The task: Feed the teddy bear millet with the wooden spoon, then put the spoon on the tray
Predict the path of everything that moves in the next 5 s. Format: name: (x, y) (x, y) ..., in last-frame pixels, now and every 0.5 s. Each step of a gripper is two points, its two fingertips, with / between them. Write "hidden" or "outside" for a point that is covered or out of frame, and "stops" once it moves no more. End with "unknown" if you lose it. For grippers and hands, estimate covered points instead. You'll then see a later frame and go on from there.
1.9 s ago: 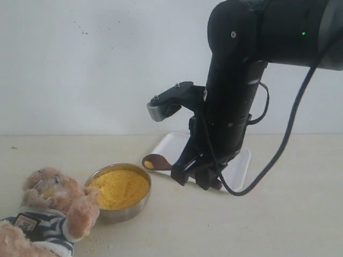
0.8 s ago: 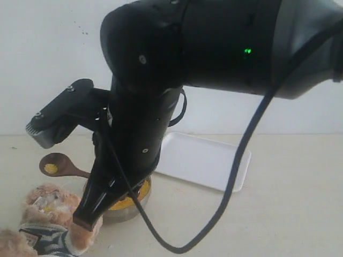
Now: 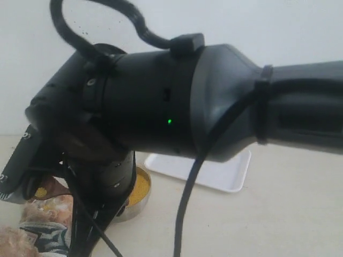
wooden spoon: (78, 194) (78, 192) (80, 188) hidden hidden hidden (142, 159) (133, 169) (138, 189) (140, 187) (148, 178)
teddy bear in striped sweater: (48, 230) (48, 230) (48, 229) (47, 229) (47, 229) (45, 224) (39, 213) (34, 199) stops
robot's left gripper: outside/(50, 256) outside/(50, 256) outside/(50, 255) outside/(50, 254) outside/(50, 254) outside/(49, 248) (41, 245)/(44, 224) (37, 222)/(41, 203) stops
robot's right gripper: (107, 208)/(112, 195) (115, 195)/(117, 182) (117, 187)/(119, 174) (120, 174)/(119, 161) (111, 180)/(110, 167) (156, 147)/(159, 136) (166, 178)/(169, 168) (155, 178)/(158, 169) (159, 199)/(161, 189) (160, 197)/(163, 188) (168, 188)/(171, 179)

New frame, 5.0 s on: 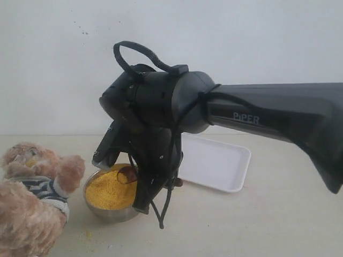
wooden spoon: (148, 178) (143, 172) (141, 171) (136, 166) (131, 161) (126, 155) (82, 161) (58, 162) (59, 162) (64, 171) (70, 173)
teddy bear in striped sweater: (35, 199) (35, 199) (35, 199) (36, 203) (37, 207) (38, 211) stops
robot's left gripper: (37, 222)/(41, 203) (37, 222)/(41, 203) (37, 222)/(41, 203) (38, 224)/(41, 206) (40, 239)/(43, 220) stops
robot's right gripper: (168, 188)/(171, 179) (163, 183)/(167, 174) (162, 183)/(166, 174) (160, 184)/(164, 175) (162, 166)/(166, 157) (150, 169)/(156, 161) (127, 180)/(132, 171) (84, 175)/(91, 166) (87, 185)/(93, 175) (92, 182)/(94, 171) (113, 170)/(114, 159)

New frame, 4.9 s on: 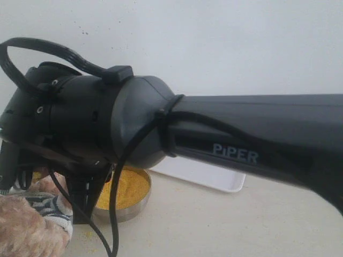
wooden spoon: (67, 173) (82, 171) (100, 165) (125, 149) (160, 135) (199, 123) (208, 119) (206, 118) (206, 138) (206, 153) (205, 163)
robot's right gripper: (100, 174)/(101, 163) (125, 171)/(126, 159) (127, 167)/(129, 155) (141, 166)/(146, 157) (184, 144)/(190, 137) (215, 136)/(222, 131) (222, 134)/(229, 130) (219, 132)/(226, 128) (206, 149)/(213, 146) (216, 178)/(222, 175) (212, 181)/(223, 176)

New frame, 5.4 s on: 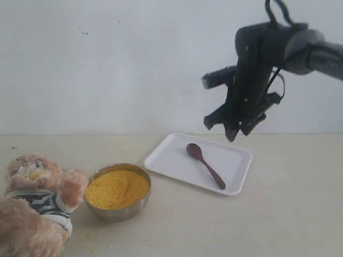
teddy bear in striped sweater: (38, 210) (39, 211) (38, 211) (38, 210) (38, 210) (38, 210) (37, 209) (37, 209) (37, 209) (37, 209) (34, 194)
robot's left gripper: (39, 237)/(43, 218) (40, 239)/(44, 221) (39, 238)/(43, 220) (39, 238)/(43, 220) (39, 238)/(43, 220) (39, 238)/(43, 220) (39, 237)/(43, 218) (39, 236)/(43, 218) (39, 236)/(43, 218) (39, 236)/(43, 218) (37, 214)/(41, 199)
robot's right gripper: (228, 141)/(244, 134) (277, 113)/(278, 113) outside outside outside outside outside outside outside outside outside

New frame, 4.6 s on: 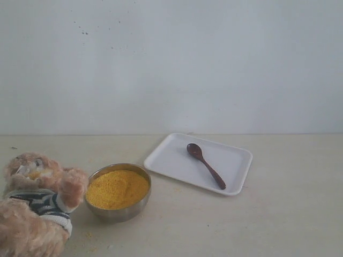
teddy bear in striped sweater: (37, 209) (34, 190) (40, 195) (47, 200) (49, 204) (42, 207) (41, 208) stops
robot's left gripper: (39, 236)/(43, 218) (37, 211)/(41, 196) (38, 209)/(45, 198) (55, 219)/(61, 210) (53, 224)/(64, 206) (36, 212)/(46, 185) (29, 207)/(39, 183) outside/(10, 139) outside outside outside

